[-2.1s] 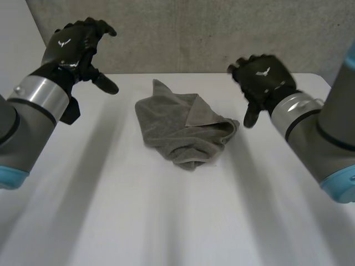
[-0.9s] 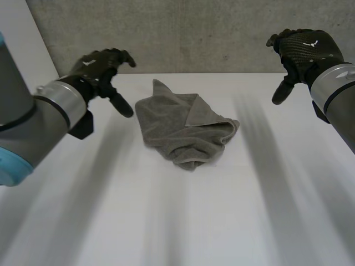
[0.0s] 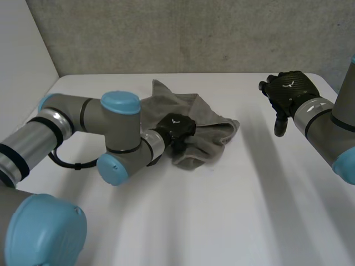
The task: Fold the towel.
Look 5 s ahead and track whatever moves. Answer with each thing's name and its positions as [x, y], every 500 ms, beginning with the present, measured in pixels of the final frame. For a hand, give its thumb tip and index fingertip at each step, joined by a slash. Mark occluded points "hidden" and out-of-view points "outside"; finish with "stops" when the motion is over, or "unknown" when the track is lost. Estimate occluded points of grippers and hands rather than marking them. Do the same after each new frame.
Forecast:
grey towel: [184, 125] [179, 145] [172, 169] [172, 169] [171, 168] [158, 145] [126, 72] [108, 141] [106, 141] [107, 141] [133, 139]
left robot hand: [184, 147]/[193, 134] [161, 139]/[168, 119] [150, 196]/[163, 146] [157, 231]/[172, 184] [164, 236]/[174, 201] [148, 177]/[155, 160] [104, 36]/[117, 29] [152, 163]/[163, 144] [137, 167]/[152, 136] [141, 161]/[155, 134] [178, 126]/[186, 109]
right robot hand: [278, 135]/[261, 88] [277, 135]/[259, 88] [251, 146]/[228, 107] [208, 167]/[181, 148] [199, 176]/[187, 170] [213, 140]/[201, 134] [263, 24]/[248, 15] [217, 125]/[198, 83] [218, 152]/[197, 111] [223, 161]/[202, 121] [247, 142]/[230, 100]

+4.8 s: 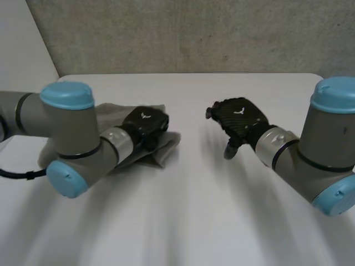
grey towel: [110, 140] [168, 137] [183, 139] [198, 140] [206, 141] [206, 141] [206, 140] [205, 135] [204, 128] [207, 128] [209, 128]
left robot hand: [155, 144]/[166, 128] [211, 100]/[217, 80] [184, 134]/[201, 110] [157, 167]/[185, 140] [146, 186]/[175, 160] [157, 184]/[177, 163] [164, 176]/[176, 160] [161, 141]/[172, 128] [153, 98]/[166, 82] [138, 84]/[151, 66] [122, 69]/[137, 50]
right robot hand: [228, 157]/[208, 116] [276, 119]/[263, 75] [271, 125]/[256, 82] [265, 132]/[249, 89] [262, 138]/[243, 95] [260, 144]/[241, 101] [259, 147]/[240, 105] [252, 161]/[236, 119] [242, 165]/[228, 126] [239, 123]/[224, 91] [236, 81]/[220, 57]

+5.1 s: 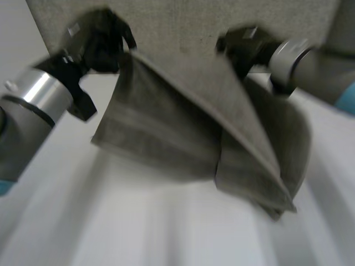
grey towel: [210, 127] [205, 167] [204, 167] [200, 165] [198, 165] [204, 109] [173, 76] [175, 132] [174, 138] [174, 140] [174, 141]
left robot hand: [119, 66]/[134, 47] [132, 135]/[142, 122] [122, 137]/[132, 124] [121, 137]/[130, 125] [115, 147]/[123, 136] [107, 65]/[114, 54] [99, 59]/[106, 47] [97, 159]/[104, 146] [106, 164]/[118, 146] [107, 174]/[122, 156] [107, 179]/[122, 162]
right robot hand: [235, 73]/[219, 50] [242, 151]/[220, 106] [268, 211]/[252, 162] [265, 183]/[250, 159] [262, 181]/[248, 162] [262, 41]/[254, 22] [248, 55]/[237, 39] [252, 155]/[238, 141] [256, 159]/[244, 146] stops

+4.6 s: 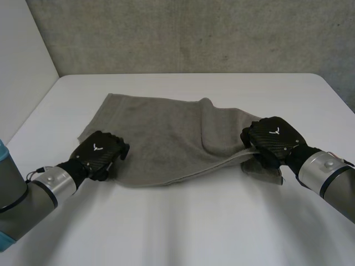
grey towel: [174, 140] [174, 141] [174, 142] [174, 144] [178, 130] [185, 108] [180, 67] [177, 98] [178, 121] [181, 132] [182, 151]
left robot hand: [106, 176]/[123, 158] [107, 179]/[122, 163] [107, 182]/[121, 167] [108, 185]/[120, 172] [91, 146]/[102, 133] [55, 72]/[67, 57] [54, 21]/[67, 18] [69, 110]/[78, 95] [57, 131]/[67, 115] [48, 104]/[60, 88] [84, 119]/[92, 108]
right robot hand: [259, 159]/[246, 146] [258, 161]/[246, 147] [257, 162]/[245, 148] [256, 163]/[244, 150] [266, 131]/[254, 118] [287, 67]/[275, 56] [291, 16]/[278, 13] [272, 90]/[263, 77] [285, 126]/[275, 112] [300, 112]/[288, 95] [278, 133]/[263, 114]

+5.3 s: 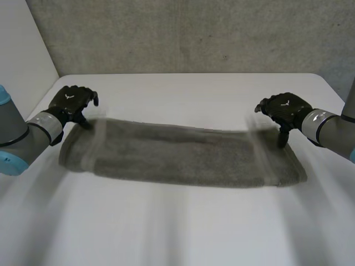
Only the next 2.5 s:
grey towel: [181, 155] [181, 156] [181, 156] [185, 157] [193, 158] [199, 160]
left robot hand: [90, 127]/[97, 105] [87, 119]/[97, 81] [94, 143]/[100, 104] [96, 152]/[99, 112] [93, 150]/[97, 110] [92, 149]/[94, 109]
right robot hand: [281, 146]/[256, 111] [286, 139]/[266, 93] [289, 170]/[272, 134] [260, 170]/[245, 142] [210, 149]/[196, 128] [170, 133]/[156, 117]

